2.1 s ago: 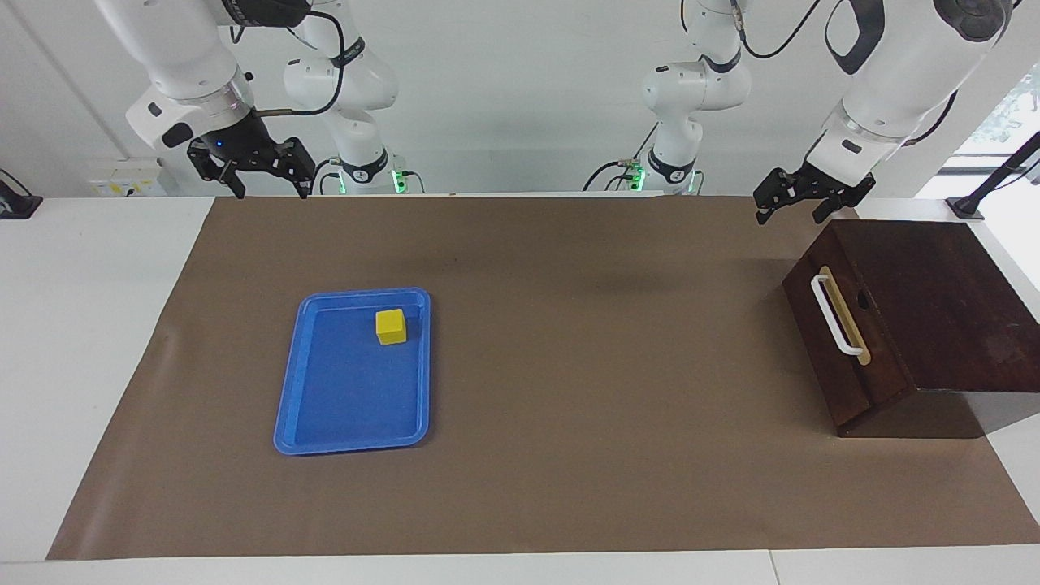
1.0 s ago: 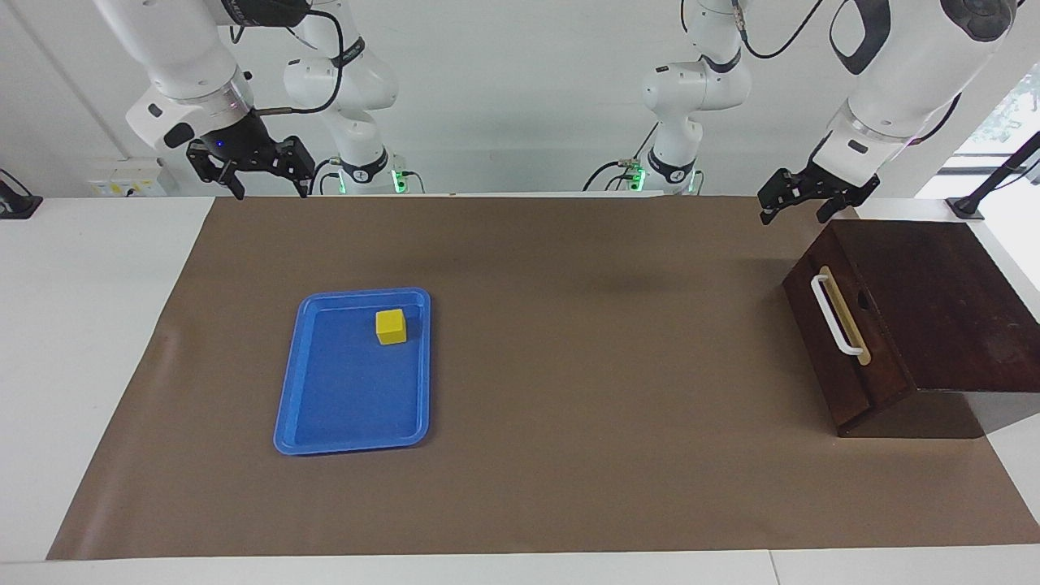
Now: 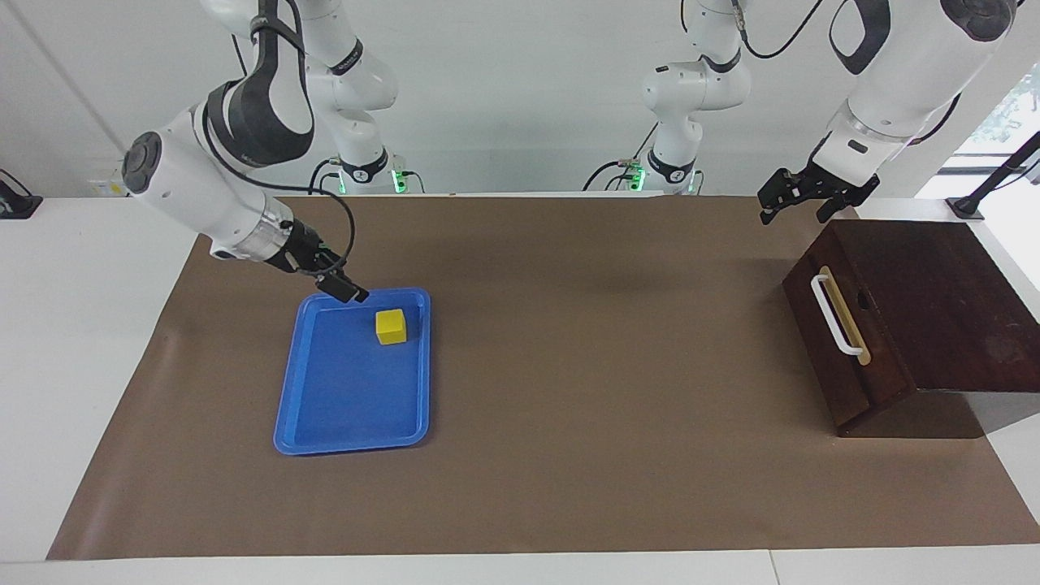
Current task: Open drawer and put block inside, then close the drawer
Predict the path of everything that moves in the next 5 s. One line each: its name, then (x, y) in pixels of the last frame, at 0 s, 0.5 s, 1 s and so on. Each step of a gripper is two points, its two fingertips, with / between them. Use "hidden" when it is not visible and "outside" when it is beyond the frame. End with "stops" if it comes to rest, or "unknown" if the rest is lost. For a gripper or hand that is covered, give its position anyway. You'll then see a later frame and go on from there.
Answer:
yellow block: (390, 327) (390, 327) (390, 327) (390, 327) (390, 327) (390, 326) (393, 325) (405, 323) (454, 310) (526, 299) (556, 292)
wooden drawer with white handle: (897, 318) (897, 318) (897, 318) (897, 318) (897, 318) (889, 318) (864, 319) (822, 320) stops
robot's left gripper: (768, 220)/(820, 217) (768, 220)/(820, 217) (785, 239)/(841, 233) (795, 310)/(851, 302) (804, 332)/(858, 325) (787, 334)/(839, 327) (728, 341)/(778, 333) (707, 338)/(757, 329) (671, 316)/(705, 289) (629, 315)/(626, 273) (593, 318)/(581, 276)
robot's right gripper: (344, 267)/(364, 296) (365, 298)/(371, 337) (368, 300)/(374, 340) (375, 307)/(380, 345) (380, 305)/(386, 341) (387, 313)/(391, 335) (386, 316)/(389, 337) (401, 311)/(406, 335) (450, 295)/(455, 321) (529, 285)/(533, 311) (552, 278)/(557, 304)

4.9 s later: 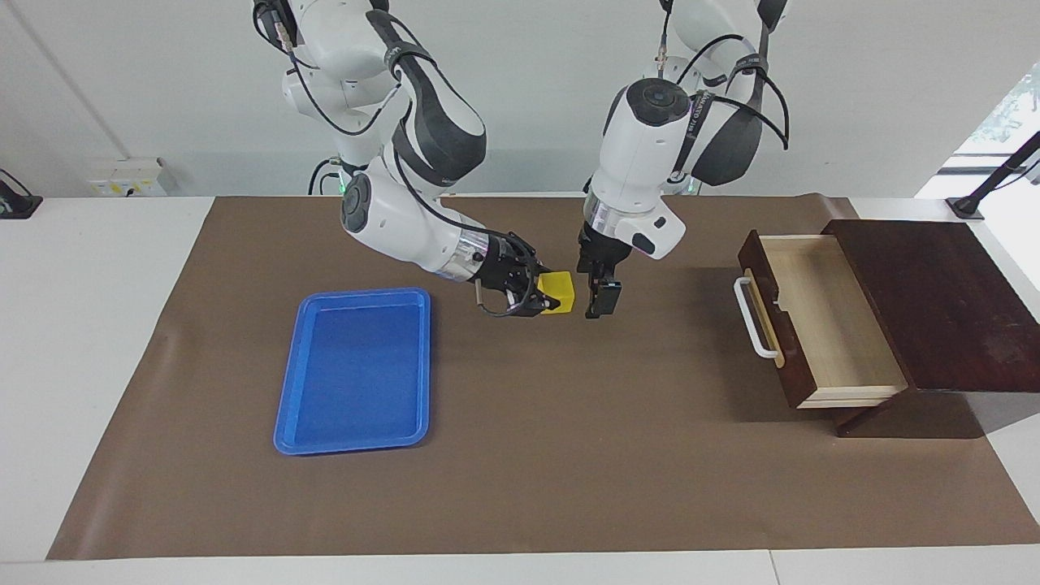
yellow block: (556, 292) (555, 292) (555, 292) (582, 288) (683, 283) (814, 291) (815, 309) (822, 309) (822, 309) (841, 309) hidden
wooden drawer with white handle: (822, 320) (822, 320) (822, 320) (822, 320) (822, 320) (822, 320) (822, 320) (822, 320) (822, 320) (843, 319) (884, 318)
robot's left gripper: (594, 317)/(584, 275) (574, 312)/(564, 271) (572, 308)/(566, 283) (578, 306)/(572, 281) (714, 283)/(705, 257) (835, 308)/(823, 283) (833, 323)/(821, 299) (844, 323)/(825, 286) (769, 321)/(752, 278) (788, 328)/(772, 288) (850, 322)/(833, 282)
robot's right gripper: (550, 278)/(555, 304) (552, 278)/(557, 304) (552, 277)/(557, 303) (554, 275)/(559, 303) (527, 273)/(531, 320) (420, 272)/(430, 315) (330, 264)/(367, 287) (255, 243)/(312, 245) (246, 200)/(305, 200) (245, 229)/(301, 230) (243, 240)/(299, 242)

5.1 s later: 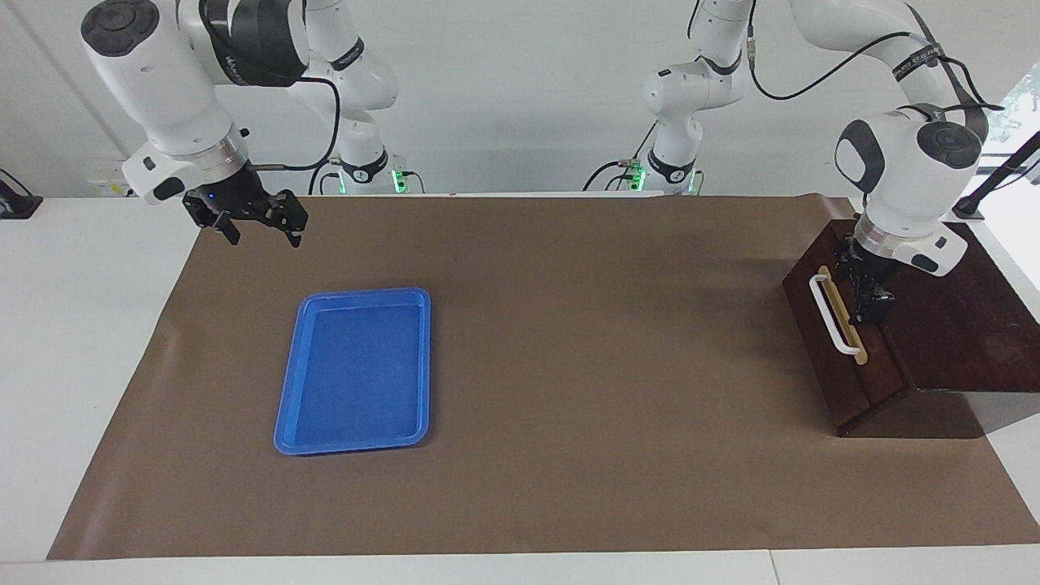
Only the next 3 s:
robot's left gripper: (858, 321)/(841, 282) (857, 318)/(849, 278) (776, 268)/(806, 239) (758, 242)/(802, 228) (757, 241)/(804, 232) stops

